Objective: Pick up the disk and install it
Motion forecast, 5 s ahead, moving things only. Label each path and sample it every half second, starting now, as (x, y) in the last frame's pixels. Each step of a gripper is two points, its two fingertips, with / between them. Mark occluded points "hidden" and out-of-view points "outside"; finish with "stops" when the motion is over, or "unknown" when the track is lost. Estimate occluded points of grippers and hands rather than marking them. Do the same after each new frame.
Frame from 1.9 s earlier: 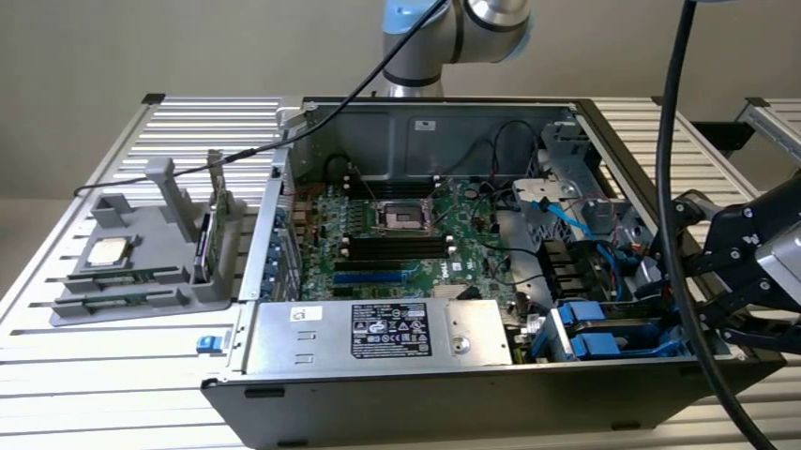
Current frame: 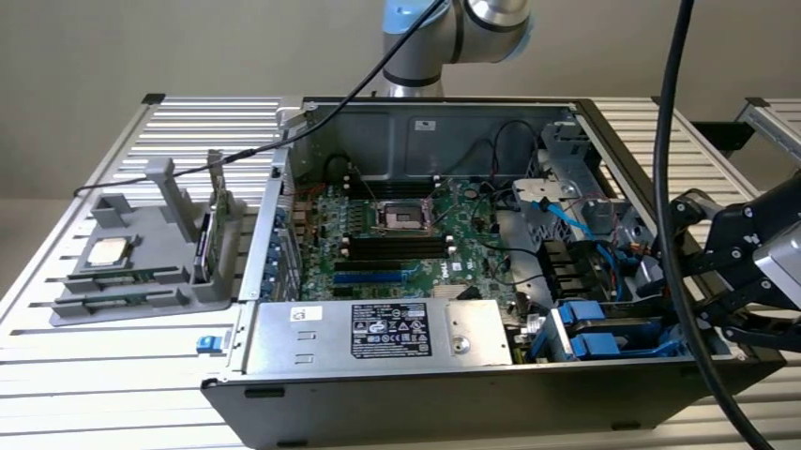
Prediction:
gripper: (648, 294)/(670, 319) (650, 297)/(667, 316) (651, 298)/(666, 315) (651, 298)/(666, 315) (651, 297)/(666, 314) (651, 296)/(666, 314) (653, 299)/(664, 312) (654, 302)/(660, 308) (654, 301)/(659, 308) (651, 299)/(657, 306) (644, 299)/(650, 305)

